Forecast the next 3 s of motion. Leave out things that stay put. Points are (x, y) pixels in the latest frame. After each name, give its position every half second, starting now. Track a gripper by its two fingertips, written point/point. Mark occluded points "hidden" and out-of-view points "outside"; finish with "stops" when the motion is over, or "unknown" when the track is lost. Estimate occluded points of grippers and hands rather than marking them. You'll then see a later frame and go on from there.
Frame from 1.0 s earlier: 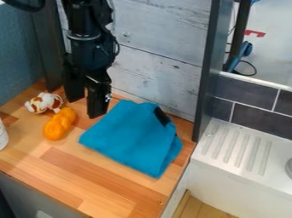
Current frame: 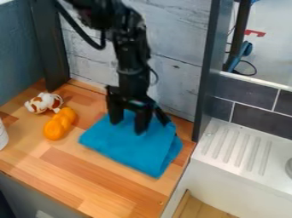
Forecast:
blue folded cloth: (132, 138) (131, 140) (127, 147) (116, 159) (104, 172) (101, 173) (101, 173)
black robot gripper: (115, 123)/(140, 133) (120, 132)/(143, 142) (115, 142)/(138, 153) (105, 154)/(129, 166) (92, 168)/(117, 181) (91, 152)/(117, 165) (75, 122)/(101, 137)

